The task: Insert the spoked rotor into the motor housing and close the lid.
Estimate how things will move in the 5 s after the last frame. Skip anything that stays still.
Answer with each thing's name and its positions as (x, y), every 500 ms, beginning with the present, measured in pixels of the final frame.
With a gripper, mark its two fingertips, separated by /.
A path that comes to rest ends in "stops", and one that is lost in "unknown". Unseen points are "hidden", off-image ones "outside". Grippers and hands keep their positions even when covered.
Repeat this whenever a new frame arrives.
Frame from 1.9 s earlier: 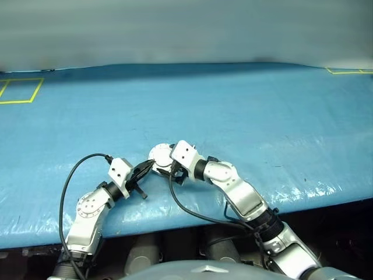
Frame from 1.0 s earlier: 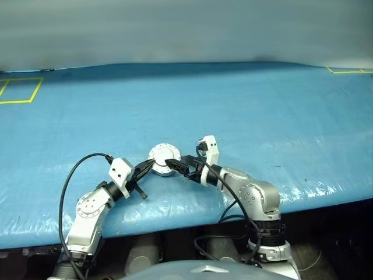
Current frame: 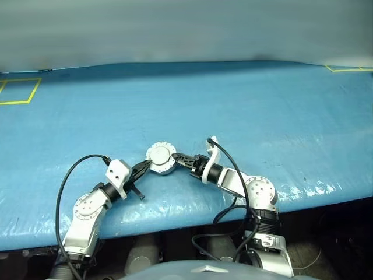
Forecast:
round silver motor housing with lid: (161, 158) (160, 157) (167, 149) (166, 126) (154, 124) (141, 138) (142, 139) (143, 138) (143, 138) (140, 140) (126, 142)
left gripper: (150, 160)/(152, 161) (149, 160)/(151, 162) (137, 140)/(139, 141) (140, 137)/(140, 142) (140, 131)/(145, 142) (142, 124)/(145, 139) (141, 126)/(144, 139) (142, 125)/(145, 138) (143, 124)/(146, 138) (139, 127)/(141, 140) (124, 130)/(127, 143)
right gripper: (172, 155)/(173, 160) (170, 152)/(171, 159) (177, 143)/(177, 149) (179, 122)/(179, 129) (168, 120)/(170, 127) (156, 132)/(159, 138) (156, 132)/(159, 138) (157, 131)/(160, 138) (157, 130)/(160, 137) (161, 126)/(164, 134) (168, 123)/(175, 130)

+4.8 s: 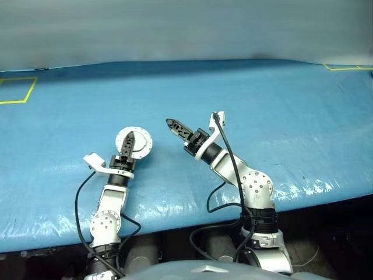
round silver motor housing with lid: (134, 143) (114, 141) (105, 141) (102, 143) stops
left gripper: (132, 131)/(135, 143) (111, 128)/(115, 142) (93, 130)/(93, 146) (77, 135)/(69, 153) (70, 130)/(58, 146) (71, 122)/(54, 136) (86, 116)/(65, 124) (122, 118)/(98, 117) (152, 134)/(131, 124) (165, 145)/(145, 130) (166, 145)/(146, 130)
right gripper: (166, 120)/(171, 129) (170, 128)/(182, 131) (169, 132)/(183, 131) (164, 133)/(179, 132) (162, 131)/(177, 129) (162, 132)/(177, 129) (170, 130)/(187, 124) (191, 127)/(210, 121) (200, 130)/(218, 123) stops

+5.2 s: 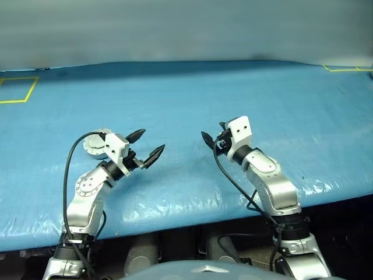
left gripper: (166, 144)/(146, 129) (166, 146)/(146, 132) (167, 147)/(147, 133) (167, 146)/(147, 132) (167, 147)/(147, 133) (167, 148)/(147, 134) (166, 144)/(145, 131) (164, 141)/(143, 129) (163, 139)/(141, 127) (161, 135)/(139, 124) (160, 135)/(138, 124)

